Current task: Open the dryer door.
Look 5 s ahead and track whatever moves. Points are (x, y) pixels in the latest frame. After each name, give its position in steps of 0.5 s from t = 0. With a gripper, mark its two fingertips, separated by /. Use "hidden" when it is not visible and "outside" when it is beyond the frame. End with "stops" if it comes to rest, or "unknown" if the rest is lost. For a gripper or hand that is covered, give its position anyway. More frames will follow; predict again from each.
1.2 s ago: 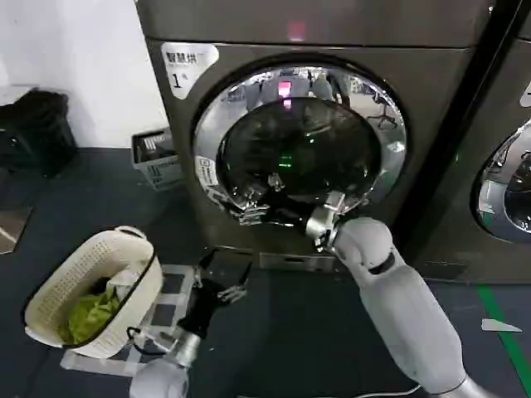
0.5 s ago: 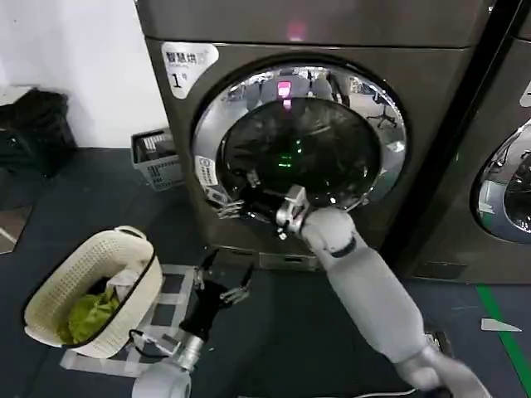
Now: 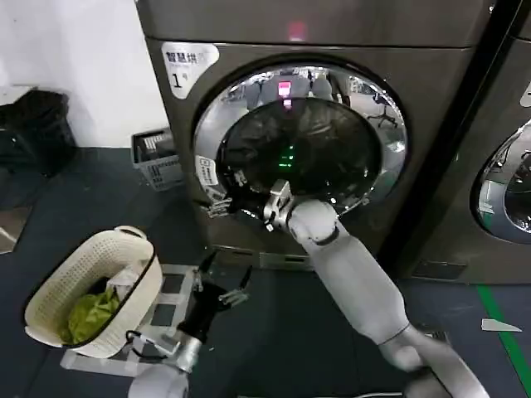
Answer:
round chrome-rimmed glass dryer door: (300, 143) (298, 153) (297, 167) (304, 184) (309, 196) (330, 217) (384, 242) (455, 249) (480, 239) (481, 224) (482, 209)
left gripper: (217, 250)/(251, 266) (192, 246)/(228, 258) (153, 235)/(189, 244) (172, 208)/(205, 219) (211, 198)/(239, 216) (261, 206)/(289, 235) (319, 221)/(347, 257) (389, 243)/(413, 285) (429, 250)/(455, 293) (428, 239)/(455, 281) (426, 229)/(455, 268)
right gripper: (192, 201)/(217, 168) (195, 221)/(214, 183) (203, 258)/(217, 207) (224, 295)/(234, 235) (262, 316)/(270, 254) (350, 278)/(363, 226) (412, 241)/(433, 199) outside outside outside outside

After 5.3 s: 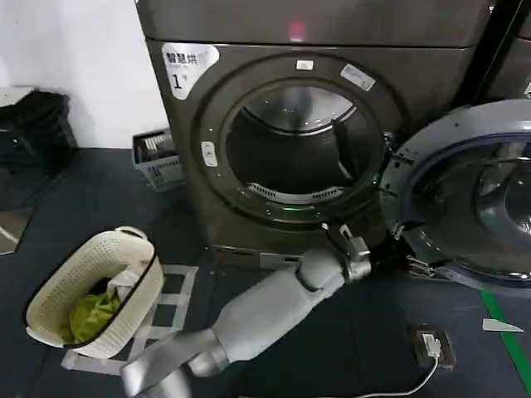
left gripper: (426, 223)/(455, 260) (426, 224)/(454, 266) (426, 224)/(453, 272) (405, 228)/(431, 278) (303, 243)/(320, 286) (209, 244)/(220, 284) (136, 245)/(139, 285) (96, 245)/(100, 285) (75, 251)/(72, 289) (70, 251)/(68, 290) (65, 251)/(64, 290)

